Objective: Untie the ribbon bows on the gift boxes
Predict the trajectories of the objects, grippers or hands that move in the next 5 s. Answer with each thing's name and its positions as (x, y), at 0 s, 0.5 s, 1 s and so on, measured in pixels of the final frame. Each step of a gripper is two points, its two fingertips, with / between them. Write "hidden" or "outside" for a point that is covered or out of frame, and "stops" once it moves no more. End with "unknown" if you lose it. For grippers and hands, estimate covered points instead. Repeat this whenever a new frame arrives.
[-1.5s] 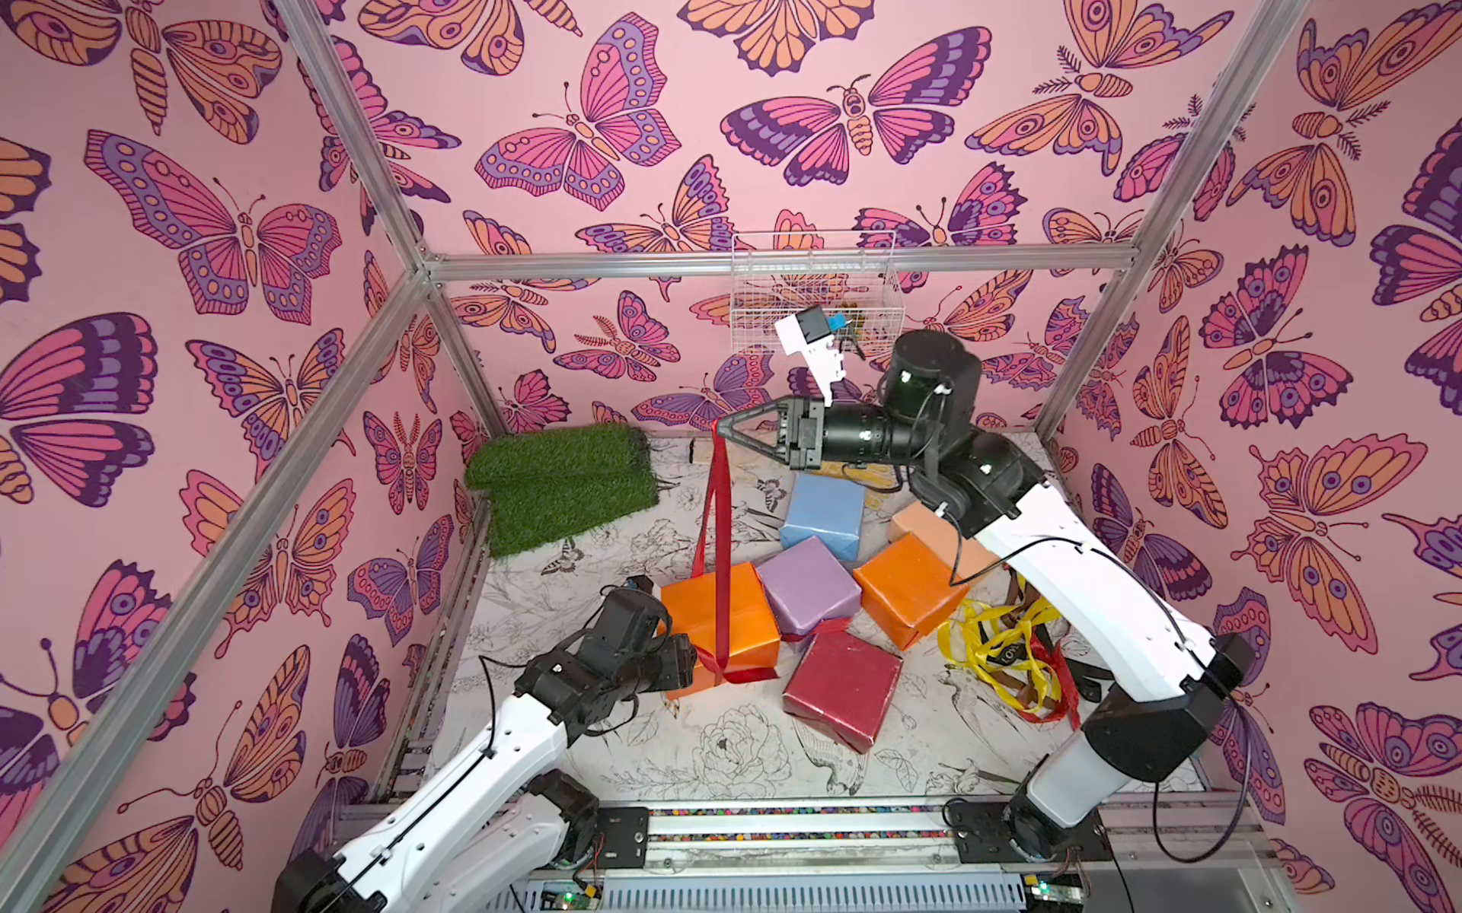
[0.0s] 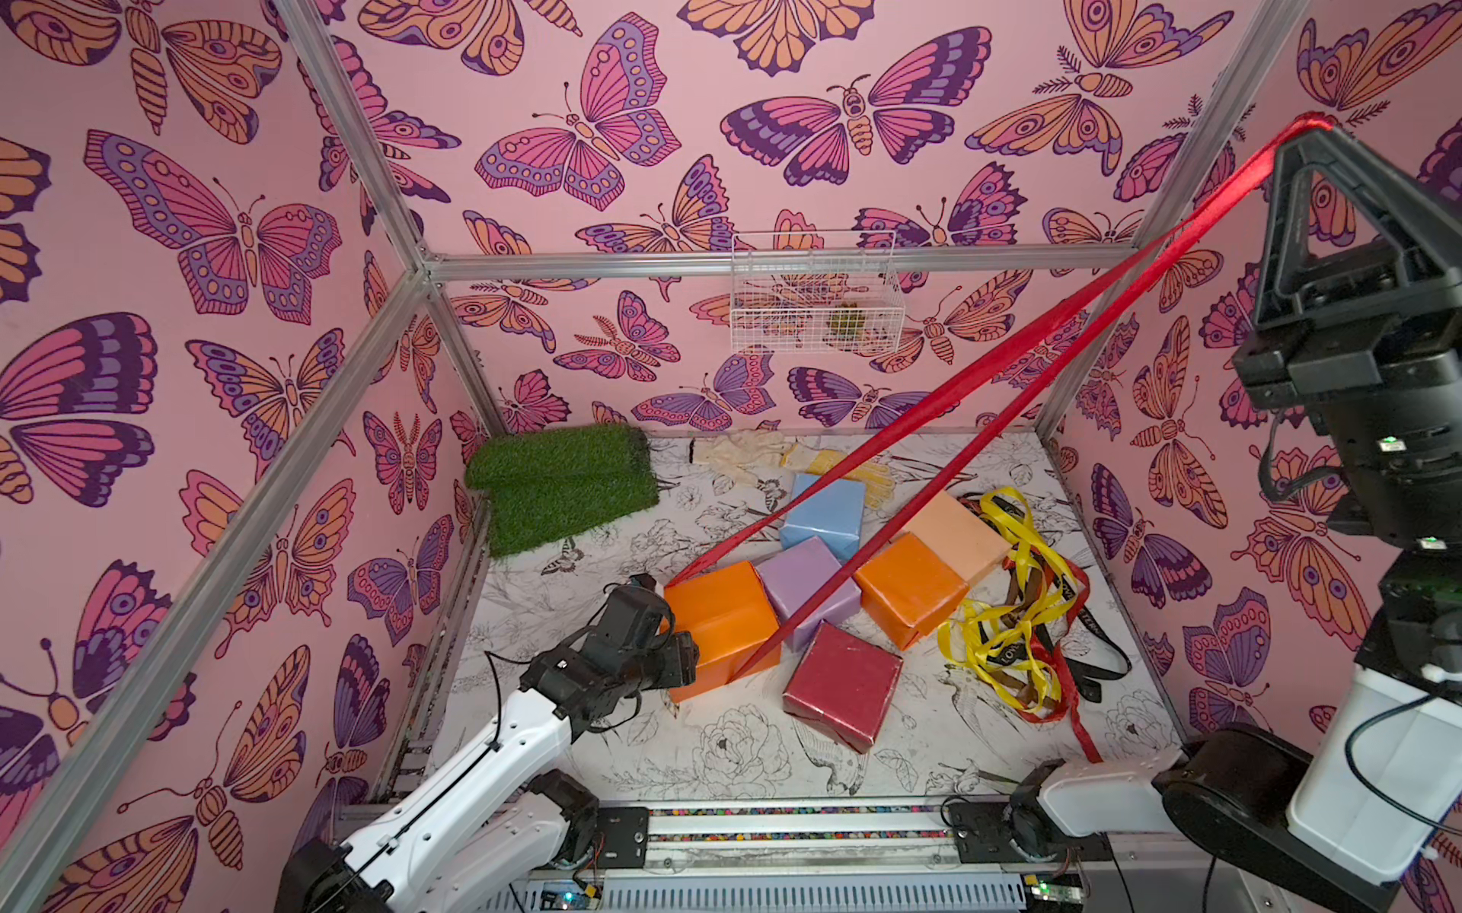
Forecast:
red ribbon: (1005, 383) (1001, 433) (998, 482) (941, 560) (905, 591) stops
robot's right gripper: (1291, 131)/(1292, 131) (1273, 89)/(1274, 89) (1348, 129)/(1349, 129) (1207, 347)/(1207, 347) (1106, 490)/(1107, 490) (1004, 479)/(1055, 492) (800, 547)/(823, 531) (773, 566)/(785, 551) (762, 583)/(773, 568) (764, 590)/(769, 583) (779, 584)/(780, 583)

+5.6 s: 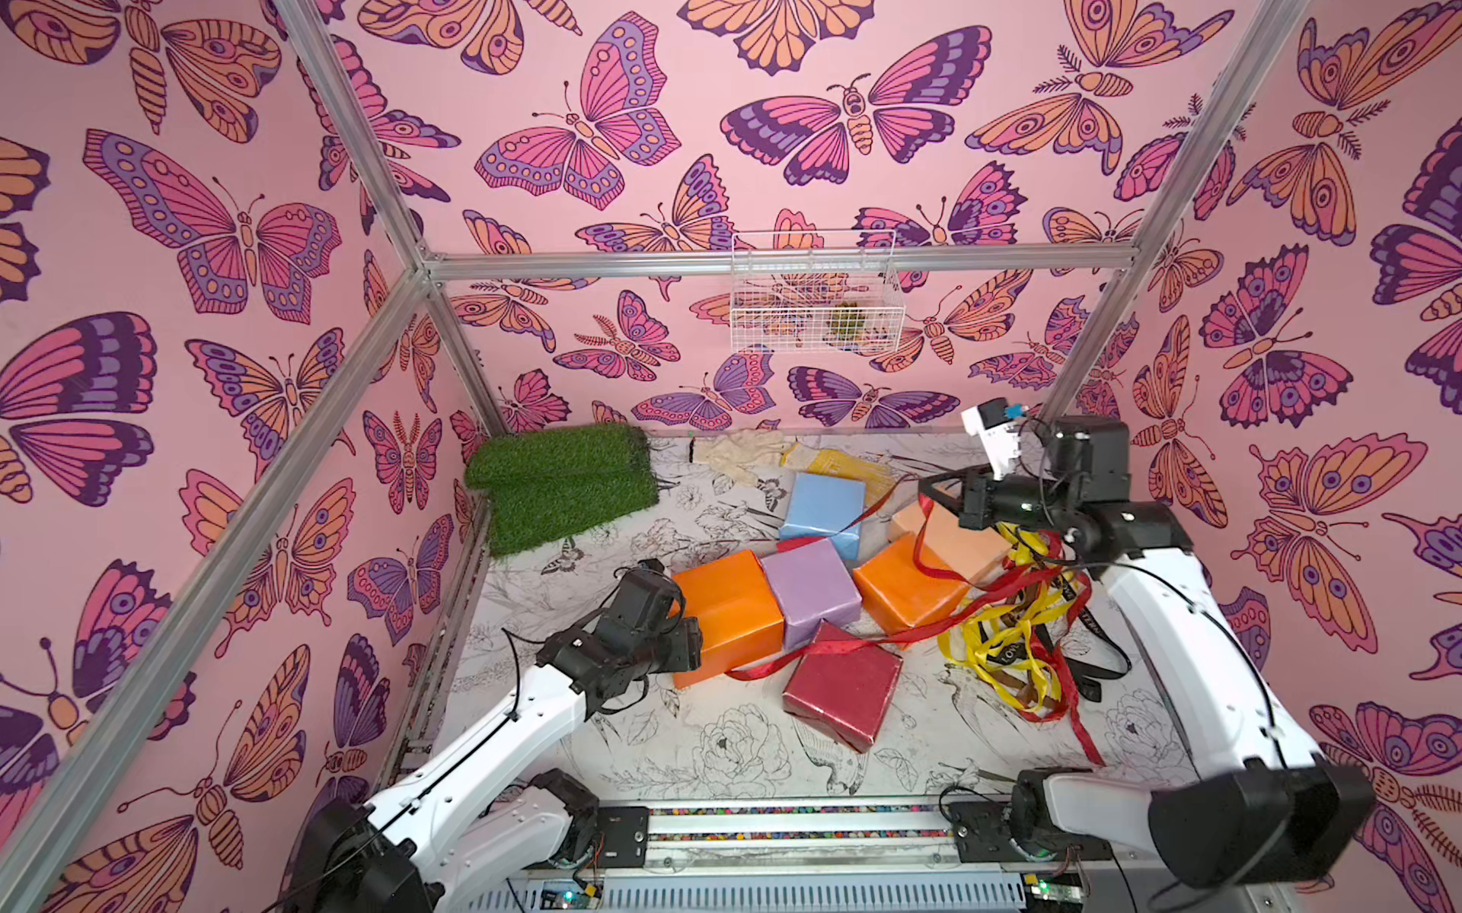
red ribbon: (918, 582) (982, 593) (969, 630) (978, 630) (981, 629) (982, 628) (982, 628) (982, 628) (982, 628) (984, 620) (1015, 607)
robot's right gripper: (919, 484)/(920, 484) (1078, 468)/(1078, 468) (1000, 558)/(1042, 581) (914, 627)/(941, 648) (904, 621)/(921, 642) (889, 632)/(903, 649) (890, 630)/(905, 649) (897, 651)/(913, 667) (885, 638)/(896, 652) (899, 618)/(900, 618) (1074, 520)/(1075, 521)

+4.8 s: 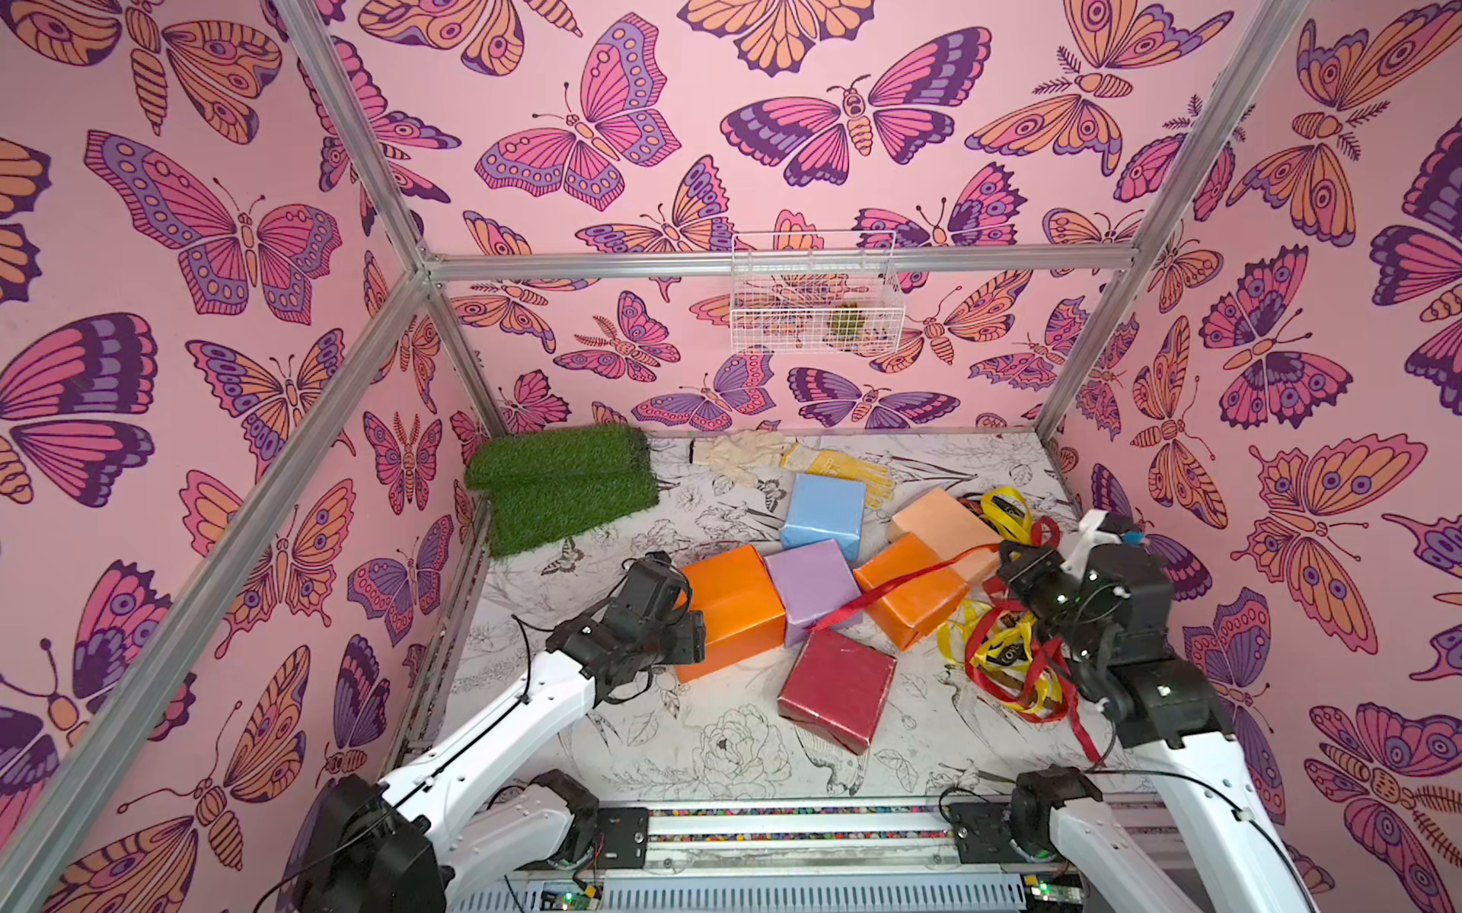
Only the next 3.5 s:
red ribbon: (987, 612) (1058, 600) (1045, 621) (1035, 638) stops
robot's left gripper: (662, 633)/(702, 631) (661, 632)/(701, 631) (660, 631)/(701, 631) (640, 550)/(702, 554) (546, 567)/(605, 554) (555, 586)/(610, 576) (560, 570)/(615, 562) (560, 569)/(615, 563)
robot's right gripper: (1001, 543)/(1001, 543) (1186, 502)/(1186, 502) (1037, 628)/(1046, 636) (1034, 535)/(1092, 570) (999, 536)/(1056, 553) (955, 557)/(1007, 564) stops

